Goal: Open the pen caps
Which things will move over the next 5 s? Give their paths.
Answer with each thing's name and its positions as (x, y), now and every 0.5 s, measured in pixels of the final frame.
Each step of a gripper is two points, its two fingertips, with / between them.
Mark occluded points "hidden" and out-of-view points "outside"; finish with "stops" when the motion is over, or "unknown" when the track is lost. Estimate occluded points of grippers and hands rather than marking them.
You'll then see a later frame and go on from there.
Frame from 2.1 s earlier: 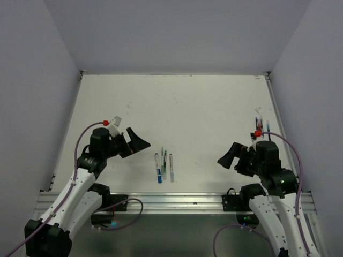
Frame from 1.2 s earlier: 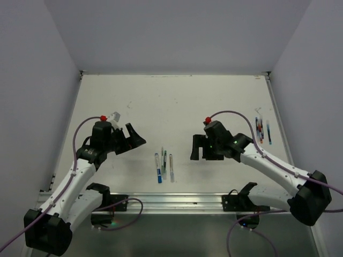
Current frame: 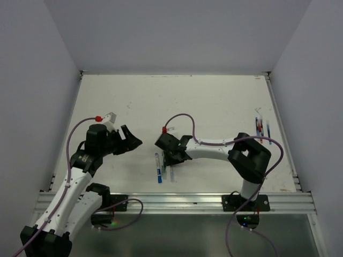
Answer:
white pen with blue tip: (171, 167) (175, 167) (185, 156) (192, 149) (192, 149) (190, 149) (190, 149) (189, 150) (189, 150) (191, 147) (186, 146)
translucent light blue pen cap: (172, 178) (178, 178) (187, 167) (192, 161) (191, 161) (189, 162) (188, 161) (187, 162) (187, 161) (188, 160) (184, 160)
robot's left gripper: (129, 145)/(141, 141) (132, 145)/(144, 142) (154, 147)/(165, 149) (178, 159)/(186, 165) (183, 161)/(190, 167) (184, 162)/(190, 165) (186, 162)/(190, 164) (188, 163)/(188, 163) (190, 161)/(190, 162) (190, 162)/(191, 162) (187, 161)/(187, 162)
robot's right gripper: (169, 163)/(174, 161) (171, 162)/(173, 161) (188, 150)/(189, 150) (192, 144)/(194, 144) (191, 147)/(192, 147) (190, 146)/(190, 146) (189, 146)/(190, 146) (188, 146)/(190, 146) (185, 148)/(187, 148) (186, 149)/(187, 149) (181, 146)/(181, 146)

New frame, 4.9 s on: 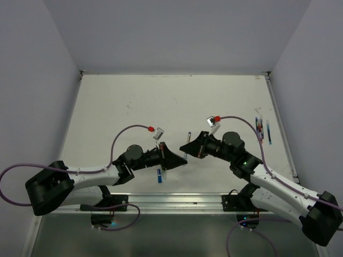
white pen with blue tip: (187, 146) (184, 146) (187, 142) (188, 141) (189, 137) (201, 123) (194, 133) (193, 136) (192, 138) (186, 140) (178, 136)
translucent light blue pen cap: (185, 160) (182, 160) (182, 153) (183, 152) (183, 148) (193, 132) (187, 143) (186, 147) (185, 148) (181, 150) (173, 147)
robot's left gripper: (187, 162)/(187, 162) (184, 162)/(184, 162) (180, 152)/(180, 152) (183, 157)/(183, 157) (179, 165)/(179, 165) (177, 160)/(187, 169) (179, 150)/(190, 160) (184, 144)/(191, 151) (189, 150)/(190, 151) (187, 154)/(188, 154) (179, 150)/(179, 151)
robot's right gripper: (181, 147)/(182, 147) (178, 147)/(178, 147) (182, 140)/(183, 141) (183, 142)/(183, 142) (187, 128)/(188, 129) (196, 122)/(197, 122) (188, 133)/(189, 133) (186, 139)/(187, 139) (185, 139)/(186, 139) (181, 140)/(182, 140) (172, 137)/(173, 137)

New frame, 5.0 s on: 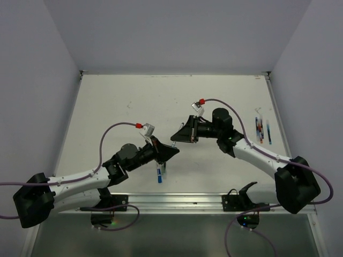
white pen with blue tip: (177, 136) (177, 136) (184, 138) (191, 136) (204, 117) (198, 123) (190, 122) (188, 122) (186, 123) stops
translucent light blue pen cap: (173, 147) (172, 147) (179, 148) (186, 150) hidden (168, 154) hidden hidden (159, 131) stops
robot's left gripper: (178, 150)/(179, 151) (177, 151)/(177, 151) (187, 151)/(188, 151) (190, 155)/(191, 155) (175, 167)/(177, 168) (162, 142)/(163, 142) (161, 126)/(162, 126) (161, 122)/(162, 123) (156, 130)/(158, 130) (158, 128)/(159, 128) (157, 127)/(161, 127)
robot's right gripper: (172, 136)/(173, 137) (174, 137)/(174, 137) (180, 134)/(181, 135) (187, 133)/(188, 134) (201, 114)/(203, 115) (194, 125)/(195, 125) (187, 123)/(189, 123) (186, 123)/(187, 123) (185, 123)/(186, 123) stops

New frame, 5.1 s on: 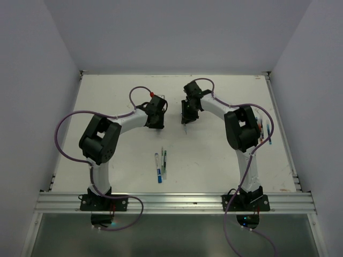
dark green pen: (165, 162) (165, 162) (165, 162) (165, 162) (165, 162) (165, 162) (166, 162) (169, 162) (174, 155) (180, 145) (181, 142)
clear pen cap: (165, 175) (165, 175) (165, 175) (165, 175) (165, 175) (165, 175) (165, 175) (168, 175) (174, 169) (180, 159) (181, 158)
robot's left gripper: (157, 127)/(161, 127) (156, 126)/(162, 126) (144, 117)/(161, 117) (131, 126)/(149, 123) (126, 137)/(143, 133) (124, 138)/(141, 135) (125, 138)/(142, 136) (125, 139)/(142, 136) (127, 139)/(144, 137) (148, 146)/(158, 148) (168, 157)/(176, 162)
robot's right gripper: (183, 123)/(186, 123) (179, 122)/(186, 122) (182, 123)/(191, 123) (173, 153)/(190, 149) (162, 157)/(177, 155) (165, 157)/(176, 156) (165, 159)/(175, 159) (168, 160)/(171, 160) (172, 162)/(173, 161) (181, 139)/(182, 139) (181, 139)/(182, 139)

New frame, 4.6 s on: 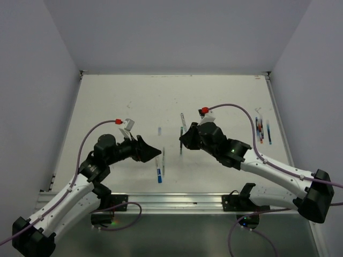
dark green pen: (181, 141) (182, 142) (181, 141) (180, 141) (181, 141) (182, 139) (184, 127) (189, 118) (194, 116) (191, 118) (190, 120)
robot's left gripper: (152, 148)/(161, 151) (170, 156)/(178, 161) (173, 154)/(181, 157) (178, 153)/(183, 156) (181, 155)/(181, 155) (182, 153)/(182, 153) (183, 168)/(183, 168) (159, 136)/(159, 136) (144, 136)/(145, 136) (146, 131)/(146, 131) (148, 129)/(149, 128)
robot's right gripper: (181, 138)/(182, 138) (181, 138)/(182, 138) (180, 137)/(181, 137) (180, 138)/(181, 138) (180, 137)/(181, 138) (175, 141)/(176, 141) (177, 126)/(178, 126) (181, 118)/(182, 118) (193, 121)/(194, 121) (190, 123)/(191, 123) (190, 123)/(191, 123)

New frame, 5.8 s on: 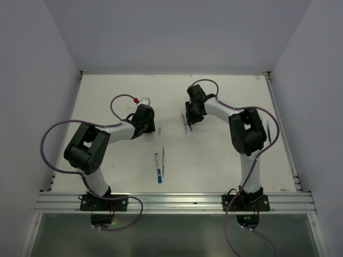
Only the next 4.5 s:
thin grey-green pen: (163, 162) (163, 162) (163, 162) (164, 162) (165, 161) (170, 156) (170, 143) (168, 137) stops
robot's left gripper: (148, 128)/(153, 127) (141, 132)/(150, 131) (131, 125)/(142, 123) (129, 135)/(140, 133) (129, 137)/(140, 135) (138, 137)/(146, 136) (159, 144)/(165, 148) (167, 148)/(172, 152) (169, 149)/(171, 151) (170, 150)/(170, 150)
robot's right gripper: (188, 123)/(192, 122) (183, 118)/(191, 118) (165, 154)/(170, 152) (161, 160)/(166, 159) (164, 158)/(165, 158) (169, 147)/(171, 147) (171, 137)/(172, 137) (167, 134)/(168, 134) (166, 132)/(167, 132) (164, 134)/(168, 134)

